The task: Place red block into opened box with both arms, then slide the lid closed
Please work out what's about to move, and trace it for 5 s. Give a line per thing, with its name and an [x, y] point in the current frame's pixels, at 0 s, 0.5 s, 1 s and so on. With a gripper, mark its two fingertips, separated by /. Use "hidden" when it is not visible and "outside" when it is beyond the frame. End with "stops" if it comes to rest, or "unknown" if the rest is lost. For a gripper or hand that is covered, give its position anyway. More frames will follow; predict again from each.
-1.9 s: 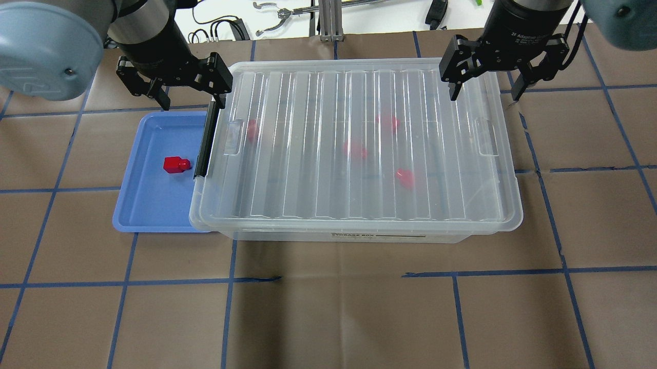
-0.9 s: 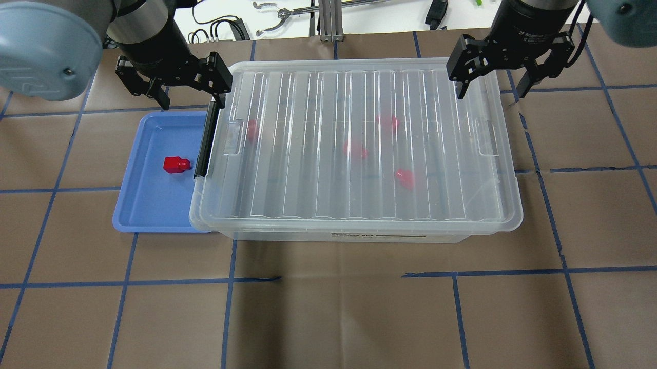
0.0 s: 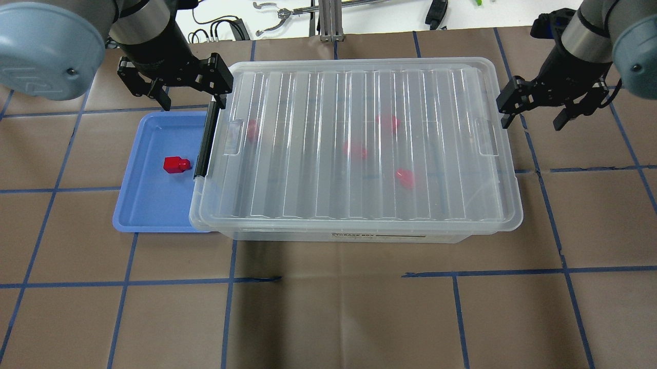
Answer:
clear ribbed plastic lid: [360, 144] [360, 144] [360, 144] [382, 144] [410, 144] [438, 144] [462, 145] [476, 146] stops
robot's left gripper: [171, 106]/[222, 104] [173, 106]/[223, 104] [174, 106]/[224, 104] [174, 106]/[224, 104] [174, 105]/[224, 104] [174, 105]/[224, 104] [175, 102]/[222, 111] [173, 99]/[210, 122] [167, 100]/[184, 134] [159, 98]/[166, 136] [148, 98]/[149, 137]
robot's right gripper: [506, 123]/[555, 125] [497, 145]/[542, 146] [499, 150]/[543, 149] [521, 150]/[566, 147] [550, 149]/[595, 144] [581, 150]/[626, 144] [607, 152]/[655, 146] [624, 154]/outside [633, 146]/outside [592, 124]/[650, 121] [519, 101]/[576, 103]

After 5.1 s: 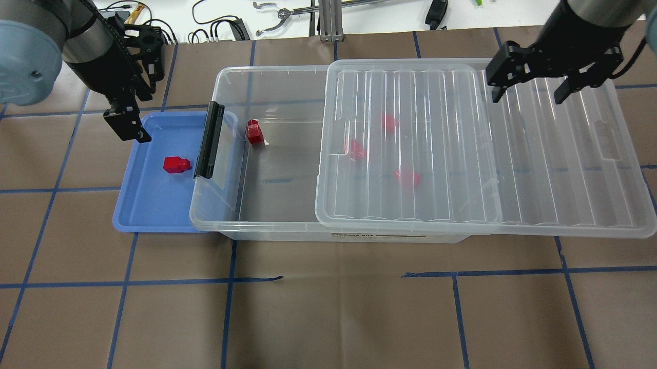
red block: [177, 165] [177, 165] [177, 165] [177, 165] [175, 161] [168, 147] [172, 133] [226, 126] [264, 143] [273, 161] [278, 171]
robot's left gripper: [147, 102]/[147, 140] [160, 122]/[156, 158] [167, 141]/[162, 173] [174, 150]/[170, 178] [174, 159]/[173, 171] [163, 140]/[160, 153] [164, 128]/[162, 142] [224, 120]/[224, 135] [261, 140]/[261, 153] [273, 160]/[273, 171] [274, 153]/[275, 177]
robot's right gripper: [497, 98]/[555, 100] [441, 99]/[498, 102] [441, 102]/[498, 104] [444, 101]/[501, 104] [446, 101]/[503, 104] [453, 100]/[510, 104] stops

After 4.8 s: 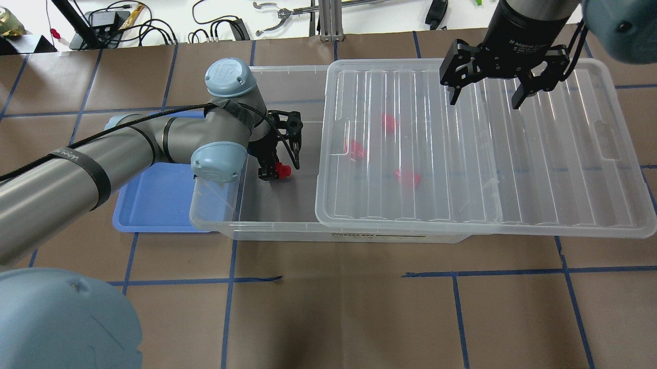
clear ribbed plastic lid: [478, 146] [478, 146] [478, 146] [478, 146] [478, 146] [478, 146] [478, 146] [473, 146] [460, 145] [446, 144] [431, 142]
robot's left gripper: [275, 161]/[275, 176] [270, 138]/[271, 170] [253, 114]/[254, 150] [234, 89]/[244, 127] [198, 81]/[230, 109] [160, 86]/[205, 101] [156, 93]/[208, 96] [161, 106]/[212, 107] [161, 106]/[212, 107] [159, 104]/[211, 105] [155, 105]/[207, 106]
robot's right gripper: [454, 101]/[511, 105] [458, 99]/[515, 103] [515, 91]/[571, 91] [591, 99]/[643, 98] [642, 107]/outside [643, 125]/outside [638, 134]/outside [630, 140]/outside [616, 148]/outside [600, 150]/[645, 151] [584, 146]/[629, 148]

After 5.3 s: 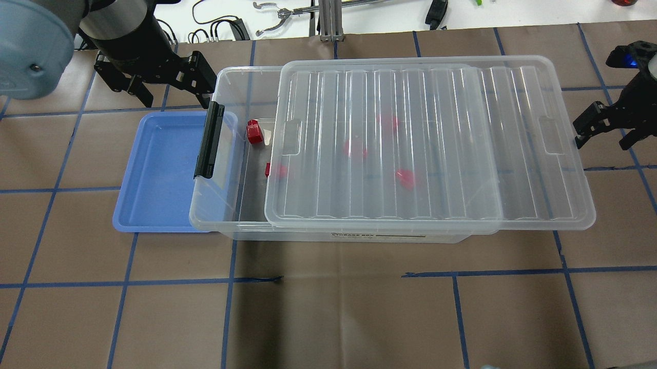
clear ribbed plastic lid: [425, 141] [407, 143] [394, 144] [381, 144] [371, 144] [363, 144] stops
robot's right gripper: [577, 145]/[621, 147] [561, 148]/[606, 150] [546, 151]/[590, 154] [533, 150]/[577, 154] [521, 153]/[564, 157] [511, 152]/[553, 158] [511, 147]/[553, 152] [513, 114]/[561, 116] [477, 93]/[533, 96] [446, 94]/[505, 98] [448, 95]/[506, 99]

